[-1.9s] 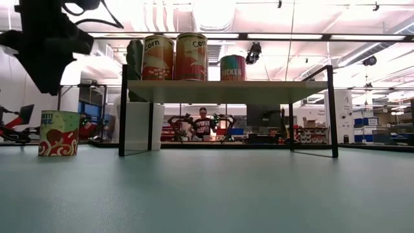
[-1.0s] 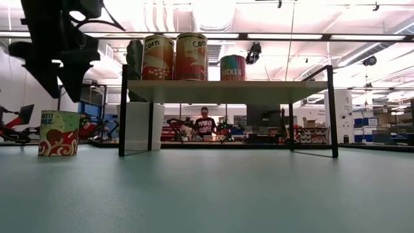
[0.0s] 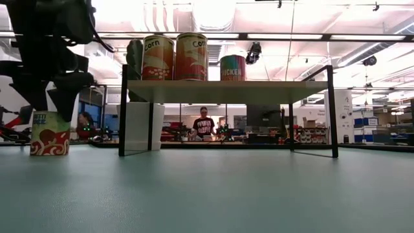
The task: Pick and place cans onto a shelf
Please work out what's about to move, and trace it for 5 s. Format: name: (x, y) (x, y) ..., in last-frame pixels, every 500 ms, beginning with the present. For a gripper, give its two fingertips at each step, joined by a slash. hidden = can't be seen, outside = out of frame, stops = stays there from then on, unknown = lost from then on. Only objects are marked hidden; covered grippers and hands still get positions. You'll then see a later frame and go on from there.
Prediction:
green spaghetti sauce can: (50, 133) (50, 133) (50, 133) (50, 133) (51, 133) (54, 133) (54, 133) (57, 123) (71, 77) (86, 30) (137, 4)
robot's left gripper: (48, 117)/(67, 122) (57, 107)/(76, 111) (53, 104)/(74, 110) (58, 108)/(70, 111) (56, 117)/(56, 117) (67, 105)/(67, 105) (52, 104)/(70, 103) (42, 118)/(69, 120) (46, 120)/(65, 120) (66, 39)/(85, 17) outside
robot's right gripper: outside outside outside/(254, 0) outside/(254, 1) outside/(254, 1) outside/(254, 1) outside/(255, 2) outside/(255, 2) outside/(255, 2) outside/(255, 4) (268, 3)/(268, 9)

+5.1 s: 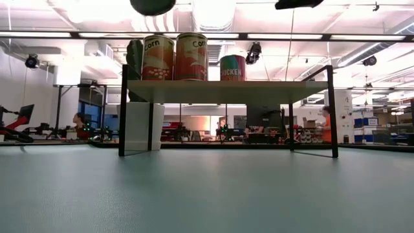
green spaghetti sauce can: (153, 1) (202, 3) (230, 3) (238, 28) (239, 50) (239, 59) (239, 59) (239, 57) (242, 57) (243, 62) (243, 63)
robot's left gripper: outside outside outside (227, 21)/(246, 14) (230, 41)/(247, 38) (230, 50)/(247, 48) (230, 50)/(249, 48) (231, 49)/(250, 47) (234, 48)/(255, 45) (233, 53)/(253, 52) (232, 51)/(255, 49)
robot's right gripper: outside/(273, 8) outside outside stops

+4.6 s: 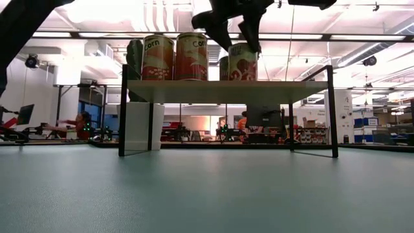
robot's left gripper: (233, 53)/(253, 52) (234, 45)/(256, 42) outside/(218, 5) (164, 1)/(162, 9) outside outside outside stops
robot's right gripper: outside/(287, 1) outside/(287, 2) outside/(285, 7) outside/(266, 6) outside/(249, 9) (224, 1)/(227, 6) (238, 43)/(238, 43) (238, 52)/(238, 52) (236, 49)/(236, 49) (242, 47)/(242, 47) (234, 55)/(234, 55)

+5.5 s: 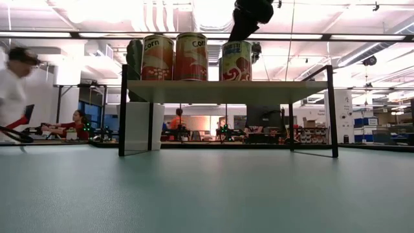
green spaghetti sauce can: (237, 62) (241, 59) (248, 58) (246, 59) (238, 60) (234, 61) stops
robot's right gripper: (229, 54)/(229, 54) (239, 38)/(239, 38) (256, 44)/(256, 44) (247, 43)/(247, 43) (233, 52)/(233, 52) (230, 52)/(230, 52) (228, 45)/(228, 45) (238, 26)/(238, 26) (245, 10)/(245, 10) outside outside

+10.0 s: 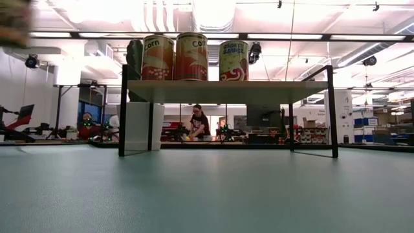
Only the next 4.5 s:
short yellow can: (8, 23) (145, 5) hidden hidden (283, 19) (283, 59) (283, 66) (279, 71) (270, 77) (261, 79)
robot's left gripper: (0, 31)/outside (146, 12)/outside outside outside (277, 14)/(284, 14) (278, 52)/(286, 57) (279, 60)/(286, 65) (277, 61)/(286, 66) (279, 54)/(287, 60) outside

